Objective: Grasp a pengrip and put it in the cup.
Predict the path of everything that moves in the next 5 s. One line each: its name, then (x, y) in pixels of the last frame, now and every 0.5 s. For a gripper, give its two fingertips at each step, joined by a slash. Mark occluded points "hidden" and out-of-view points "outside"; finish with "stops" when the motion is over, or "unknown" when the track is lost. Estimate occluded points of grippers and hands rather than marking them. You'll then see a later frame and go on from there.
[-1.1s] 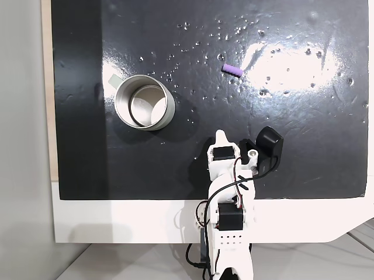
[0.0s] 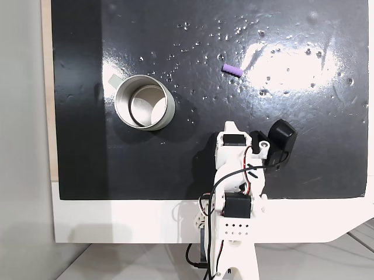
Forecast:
gripper: (232, 122)/(232, 122) (255, 105)/(255, 104) (253, 94)/(253, 94) (248, 86)/(254, 75) (236, 92)/(244, 74) (237, 83)/(245, 64) (236, 80)/(245, 61) (236, 82)/(236, 81) (226, 79)/(226, 78) (191, 80)/(191, 79) (145, 110)/(145, 109)

